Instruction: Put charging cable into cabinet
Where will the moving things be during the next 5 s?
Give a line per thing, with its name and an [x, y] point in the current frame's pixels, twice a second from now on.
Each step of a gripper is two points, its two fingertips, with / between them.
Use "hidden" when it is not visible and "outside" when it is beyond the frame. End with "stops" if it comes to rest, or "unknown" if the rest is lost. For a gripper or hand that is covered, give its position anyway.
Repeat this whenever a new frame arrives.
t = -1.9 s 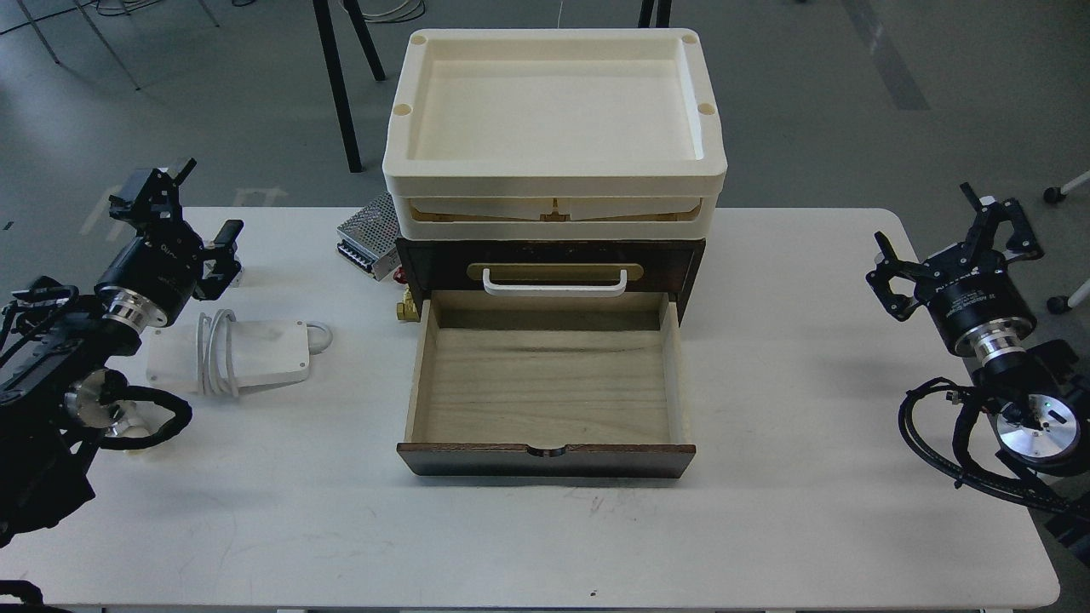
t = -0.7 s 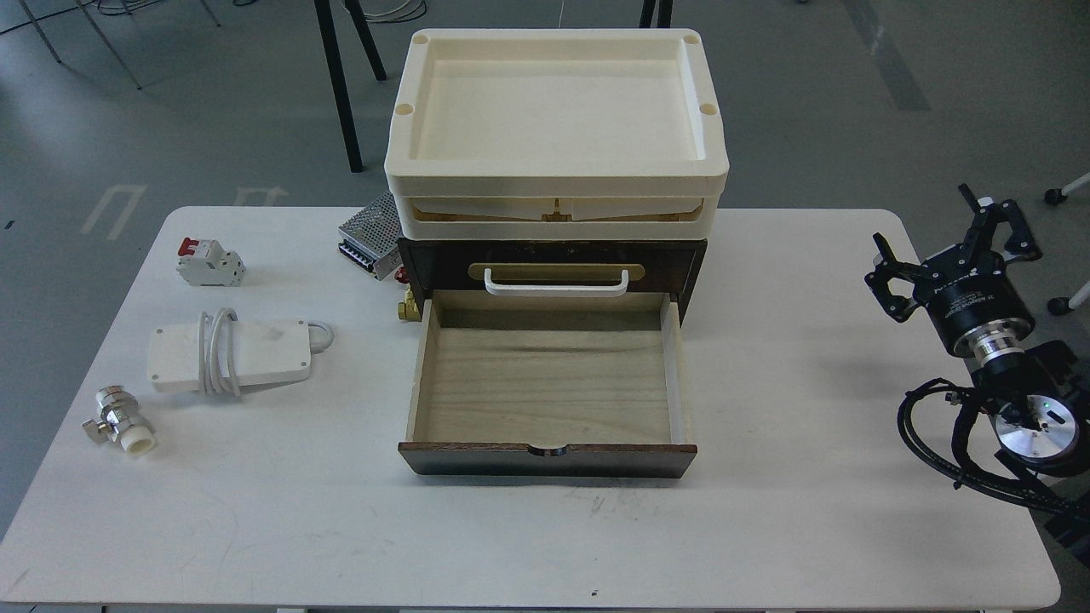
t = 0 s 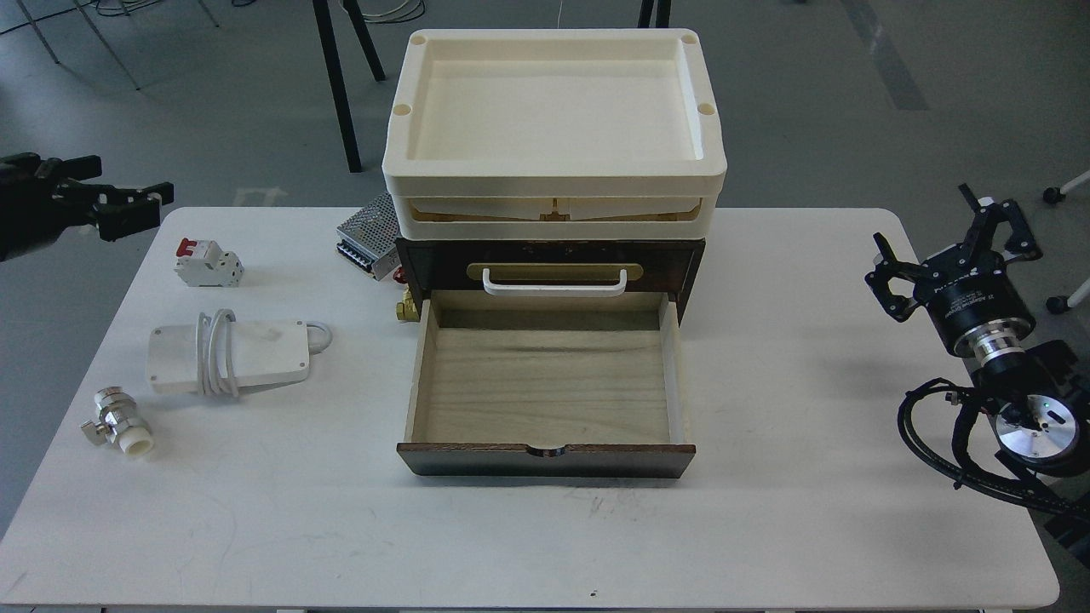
white power strip with wrapped cable: [233, 354] [233, 354] [233, 354] [235, 354] [235, 352] [237, 356] [193, 316] [78, 170] hidden hidden [545, 172]
robot's left gripper: [164, 217]/[96, 194] [205, 333]/[145, 313] [222, 348]/[166, 334] [226, 339]/[169, 324] [246, 357]/[199, 344] [226, 362]/[225, 362] [199, 340]/[199, 340] [23, 211]/[23, 211] outside outside [504, 116]/[504, 116]

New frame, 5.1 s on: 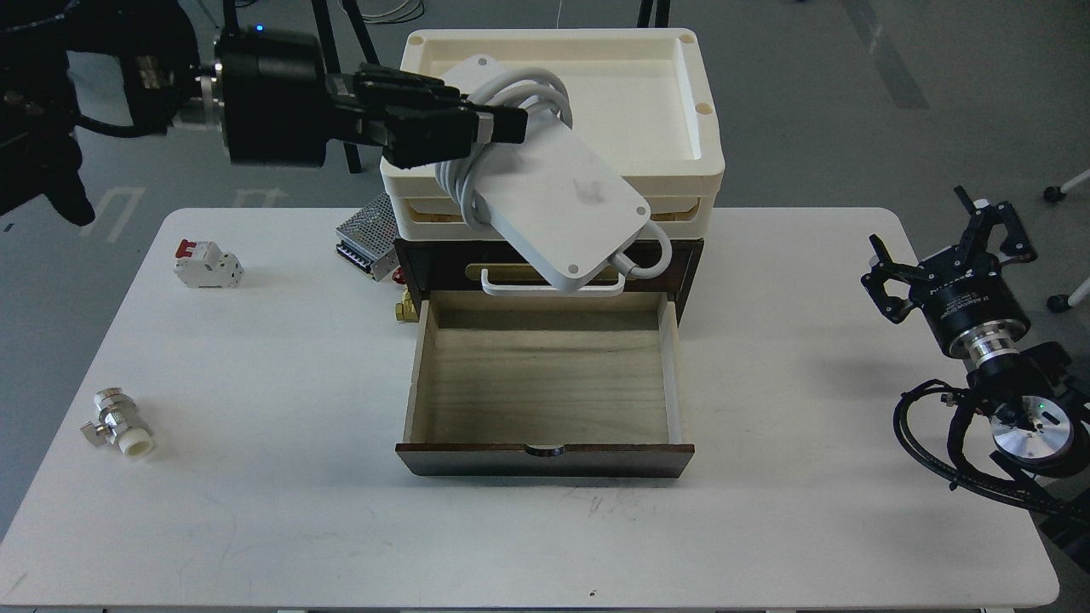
white power strip with wrapped cable: [545, 172] [514, 325] [538, 354] [548, 363] [545, 369] [542, 378] [540, 386] stops
robot's left gripper: [502, 158]/[502, 158] [482, 306]/[482, 306] [507, 333]/[507, 333] [519, 346]/[519, 346] [519, 359]/[519, 359] [522, 370]/[510, 369] [538, 366]/[500, 366] [486, 350]/[450, 350] [273, 243]/[262, 289] [85, 201]/[120, 261] [134, 218]/[169, 275]
robot's right gripper: [957, 198]/[878, 240] [957, 198]/[878, 240] [956, 198]/[877, 241] [956, 198]/[877, 241] [956, 198]/[877, 241] [956, 198]/[877, 241] [956, 198]/[877, 241] [955, 199]/[876, 241] [949, 201]/[871, 243] [929, 193]/[855, 239] [934, 190]/[858, 236]

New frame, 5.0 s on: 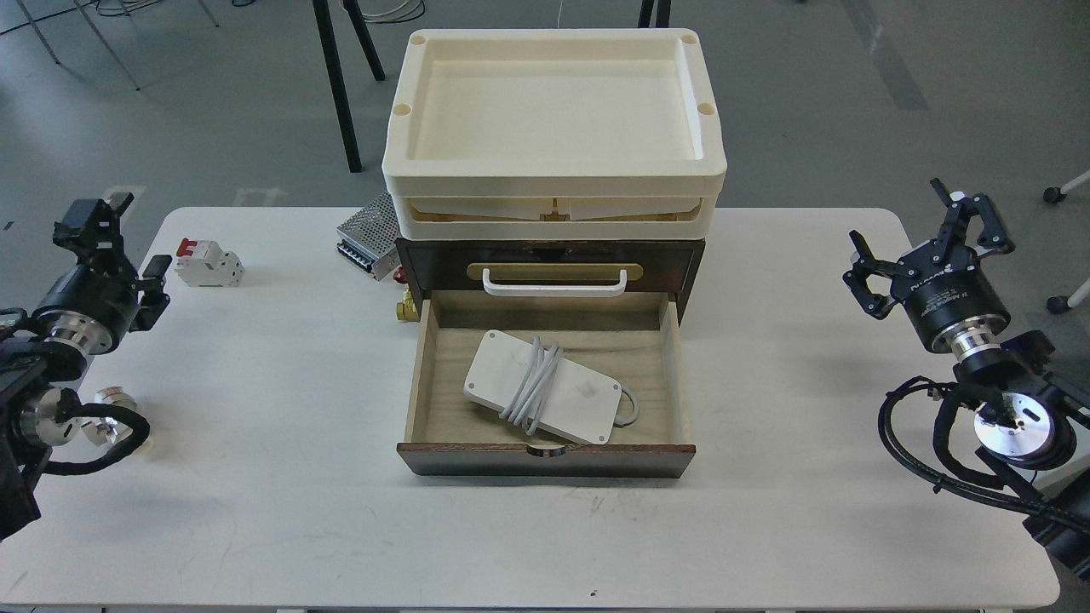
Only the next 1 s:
robot's left gripper: [137, 218]/[171, 274] [221, 193]/[250, 250] [172, 181]/[219, 237]

